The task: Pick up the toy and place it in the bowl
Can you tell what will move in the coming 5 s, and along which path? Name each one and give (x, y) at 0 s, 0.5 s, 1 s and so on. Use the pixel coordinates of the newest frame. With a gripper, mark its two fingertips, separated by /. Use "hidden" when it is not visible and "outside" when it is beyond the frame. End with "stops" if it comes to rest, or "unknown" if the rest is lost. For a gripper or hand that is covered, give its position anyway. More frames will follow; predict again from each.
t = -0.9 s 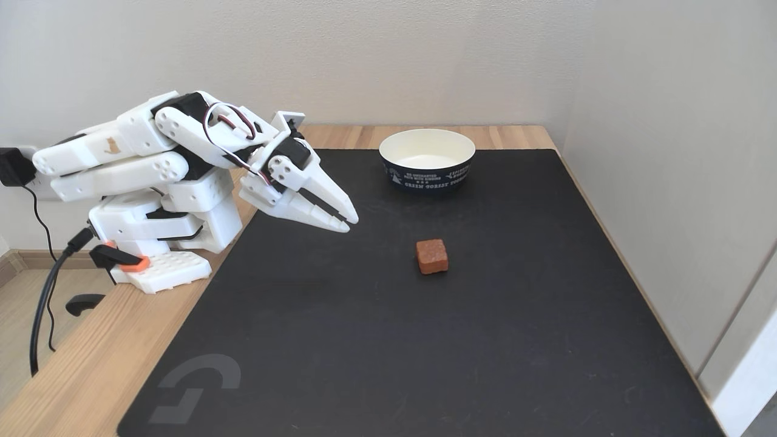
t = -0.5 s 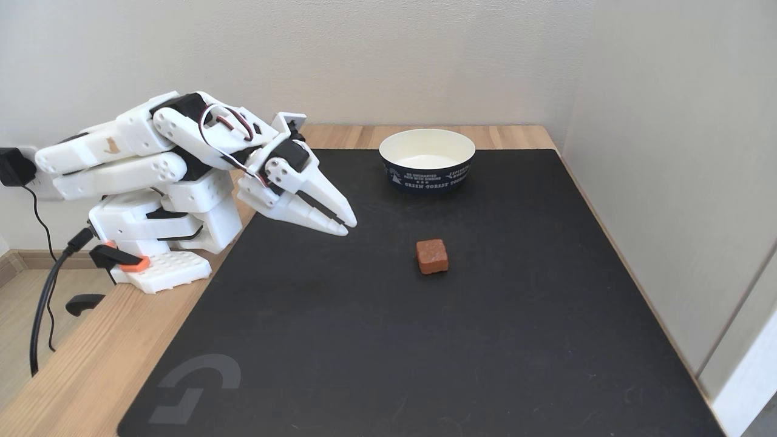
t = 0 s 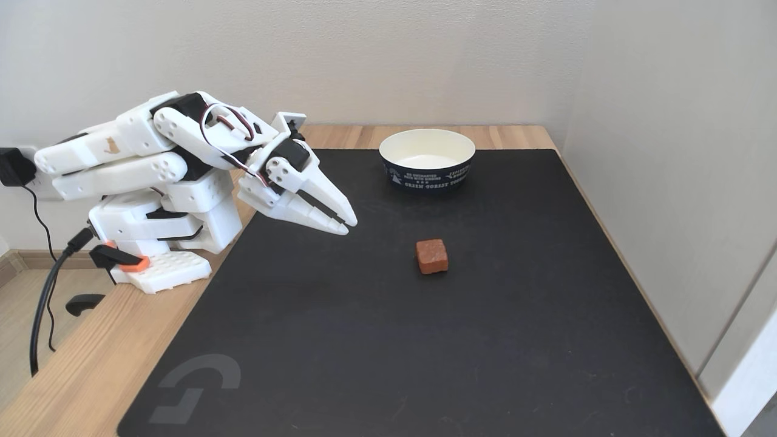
small brown toy cube: (431, 256) (431, 256) (431, 256) (431, 256) (431, 256) (430, 257) (435, 240) (448, 157) (412, 128) (432, 159) (436, 158)
gripper: (352, 227)/(352, 226) (351, 227)/(352, 227) (356, 219)/(384, 181) (330, 161)/(361, 122) (408, 224)/(459, 217) (401, 267)/(449, 268) (413, 274)/(419, 274) (453, 133)/(458, 131) (405, 135)/(409, 132) (407, 135)/(423, 121) (401, 99)/(401, 98)

